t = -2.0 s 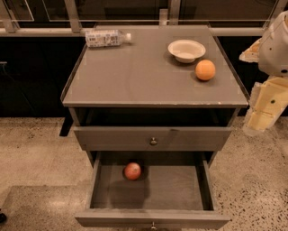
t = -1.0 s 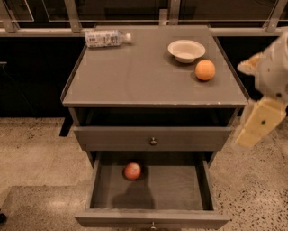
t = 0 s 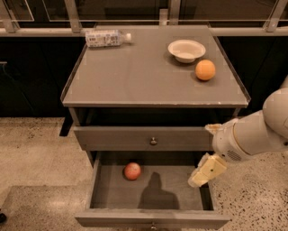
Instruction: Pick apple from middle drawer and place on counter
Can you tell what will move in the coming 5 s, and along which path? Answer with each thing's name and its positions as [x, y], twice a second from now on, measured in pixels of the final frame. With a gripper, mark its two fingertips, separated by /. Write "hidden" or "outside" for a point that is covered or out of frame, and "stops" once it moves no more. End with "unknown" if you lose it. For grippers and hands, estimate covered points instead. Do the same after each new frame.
robot gripper: [190, 184]/[206, 128] [183, 203]/[208, 153] [175, 222]/[211, 179] [171, 216]/[206, 181] [169, 215]/[205, 183] [165, 209]/[202, 180] [157, 200]/[191, 171] [144, 199]/[176, 171] [140, 200]/[172, 172] [140, 198]/[171, 171] [138, 192]/[167, 167]

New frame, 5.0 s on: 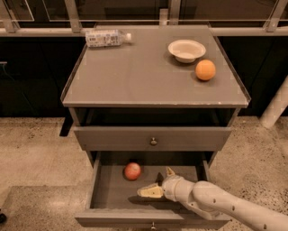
red apple: [133, 171] [133, 171] [133, 171] [132, 171] [131, 171] [126, 172] [126, 172] [127, 176] [128, 185] [131, 191] [138, 188]
robot gripper: [138, 192]/[167, 167] [132, 186]/[160, 161] [126, 185]/[153, 160] [120, 184]/[147, 161] [114, 183]/[138, 163] [118, 178]/[132, 165] [118, 177]/[132, 165] [119, 181]/[133, 168] [120, 192]/[134, 177] [122, 200]/[137, 182] [128, 197]/[144, 178]

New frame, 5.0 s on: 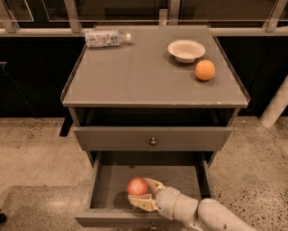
red apple: [138, 188] [136, 186] [135, 179] [134, 161] [132, 148] [131, 137] [132, 123] [134, 99] [133, 77] [127, 74] [124, 73]
robot gripper: [128, 197]/[144, 178] [127, 195]/[142, 176] [126, 189]/[140, 168] [123, 173]/[139, 148] [120, 162]/[136, 133] [119, 151]/[135, 122] [121, 136]/[135, 108] [124, 111]/[138, 85] [123, 88]/[138, 65] [118, 84]/[131, 62] [115, 82]/[128, 62]

